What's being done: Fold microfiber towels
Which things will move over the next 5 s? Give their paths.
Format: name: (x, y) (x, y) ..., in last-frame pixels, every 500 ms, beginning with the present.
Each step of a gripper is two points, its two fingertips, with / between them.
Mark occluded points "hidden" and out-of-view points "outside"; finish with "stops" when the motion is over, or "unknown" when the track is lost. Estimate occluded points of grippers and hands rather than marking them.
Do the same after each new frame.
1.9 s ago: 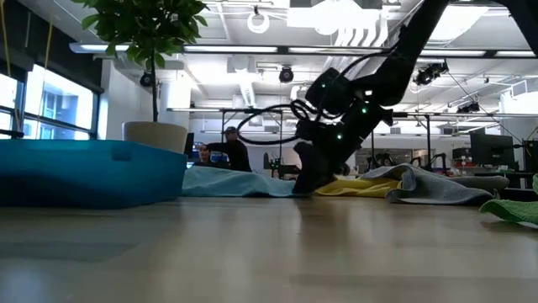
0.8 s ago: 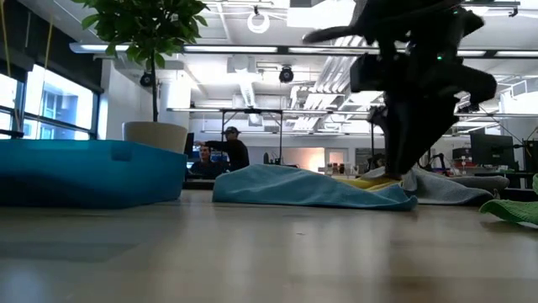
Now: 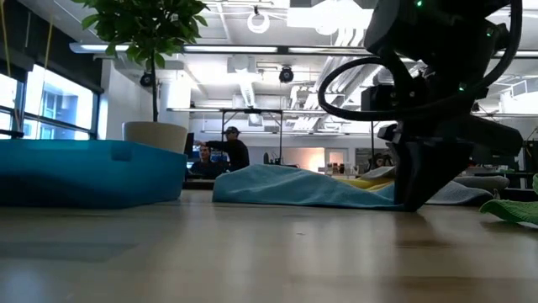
blue microfiber towel: (298, 189) (309, 174) (319, 159) (320, 148) (317, 143) (322, 138) (328, 132) (331, 121) (338, 116) (344, 114) (347, 111)
robot's left gripper: outside outside outside (327, 27)/(337, 19) (336, 43)/(347, 35) (346, 43)/(347, 43) (361, 28)/(361, 28) outside outside outside outside
robot's right gripper: (405, 215)/(397, 210) (392, 189)/(392, 189) (351, 74)/(351, 74) (356, 44)/(356, 44) (352, 26)/(352, 26) (354, 23)/(354, 23) outside/(366, 15) (416, 8)/(398, 26) (397, 20)/(391, 36) (421, 95)/(405, 96) (377, 100)/(368, 97)

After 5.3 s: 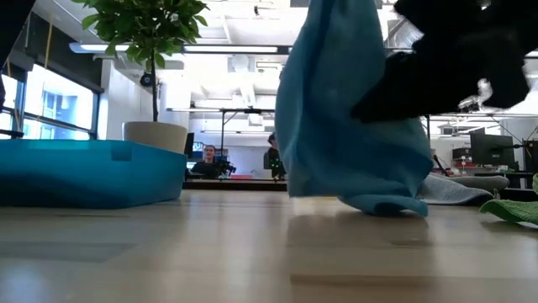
blue microfiber towel: (348, 108) (365, 104) (367, 98) (371, 97) (347, 107) (318, 123) (290, 140) (262, 157) (261, 165) (269, 168) (275, 169)
robot's left gripper: outside outside outside outside outside (262, 26)/(262, 26) (254, 52)/(254, 52) (243, 53)/(243, 53) (232, 59)/(232, 59) (223, 69)/(223, 69) (218, 71)/(218, 71)
robot's right gripper: (359, 120)/(351, 116) (357, 106)/(352, 103) (346, 85)/(343, 85) (346, 84)/(346, 84) (369, 52)/(369, 52) (375, 85)/(374, 86) (328, 146)/(321, 150) (308, 177)/(308, 173) (286, 141)/(283, 142) (256, 179)/(252, 176) (232, 151)/(231, 149)

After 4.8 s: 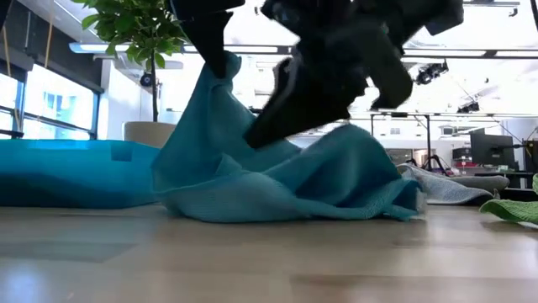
blue microfiber towel: (273, 168) (277, 171) (269, 172) (260, 174) (256, 174) (265, 167) (281, 154) (297, 141) (294, 122) (292, 124) (310, 156)
robot's left gripper: (220, 70)/(220, 70) (214, 71)/(214, 71) (206, 71)/(206, 71) (204, 71)/(204, 71) (209, 70)/(209, 70) (214, 69)/(214, 69) (205, 65)/(205, 65) (226, 38)/(226, 38) outside outside (262, 85)/(262, 85)
robot's right gripper: (250, 143)/(246, 140) (285, 138)/(281, 131) (309, 78)/(306, 72) (353, 119)/(348, 114) (344, 98)/(329, 105) (325, 188)/(312, 186) (320, 161)/(319, 161) (357, 42)/(357, 42) (366, 18)/(366, 18) outside (389, 89)/(389, 89)

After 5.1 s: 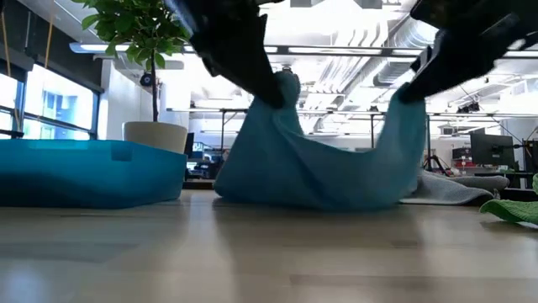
blue microfiber towel: (315, 164) (309, 158) (315, 168) (315, 187) (299, 190) (289, 191) (287, 192) (286, 193) (284, 194) (290, 194) (291, 195)
robot's left gripper: (281, 97)/(281, 97) (265, 52)/(265, 52) (230, 111)/(230, 111) (224, 165)/(224, 165) (208, 163)/(208, 163) (209, 159)/(209, 159) (205, 165)/(206, 165) (207, 163)/(207, 163) (189, 159)/(197, 168) (200, 159)/(204, 164) (198, 195)/(199, 200)
robot's right gripper: (402, 100)/(402, 100) (470, 71)/(470, 71) (393, 120)/(393, 120) (366, 151)/(366, 151) (351, 173)/(351, 172) (344, 181)/(344, 181) (336, 159)/(339, 153) (347, 202)/(348, 196) (352, 208)/(352, 202) (369, 217)/(365, 208) (371, 217)/(366, 208)

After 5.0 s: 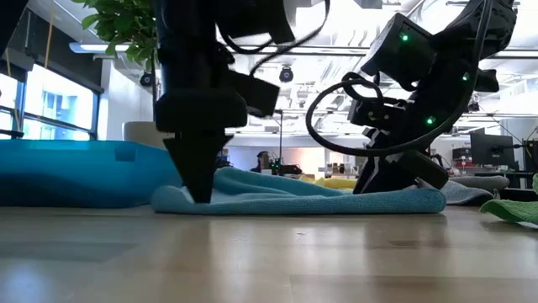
blue microfiber towel: (291, 195) (290, 200) (308, 202) (323, 204) (326, 205) (326, 205) (326, 205) (326, 205) (329, 193) (339, 184) (371, 185)
robot's left gripper: (198, 195)/(199, 200) (179, 201)/(178, 202) (241, 147)/(242, 147) (225, 149)/(225, 150) (210, 149)/(207, 147) (139, 137)/(122, 132) (90, 125)/(60, 116) (61, 119)/(19, 108) (34, 115)/outside (69, 114)/(29, 107) (94, 115)/(64, 114)
robot's right gripper: (371, 217)/(366, 208) (370, 204)/(365, 196) (418, 189)/(407, 187) (449, 205)/(438, 196) (390, 146)/(376, 145) (347, 161)/(328, 160) (316, 231)/(298, 218) (312, 242)/(306, 237) (314, 203)/(313, 203) (331, 141)/(331, 141) (360, 155)/(360, 155)

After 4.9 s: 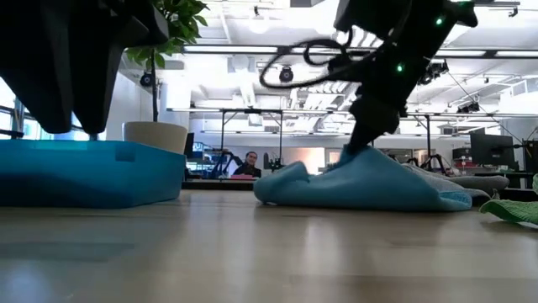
blue microfiber towel: (366, 184) (391, 187) (405, 188) (416, 189) (429, 191) (428, 196) (412, 197) (401, 198) (397, 199) (367, 199) (313, 185)
robot's left gripper: (91, 115)/(60, 112) (112, 114)/(88, 116) (126, 116)/(105, 117) (134, 115)/(114, 117) (138, 114)/(119, 116) (135, 115)/(117, 117) (129, 116)/(109, 116) (147, 114)/(127, 114) (220, 109)/(209, 108) (225, 101)/(217, 97) (178, 88)/(167, 81)
robot's right gripper: (350, 152)/(350, 152) (408, 157)/(408, 157) (430, 152)/(430, 152) (466, 166)/(466, 166) (496, 174)/(497, 173) (522, 172)/(506, 164) (456, 215)/(441, 208) (402, 168)/(392, 168) (448, 216)/(423, 204) (387, 211)/(385, 210) (310, 162)/(308, 167)

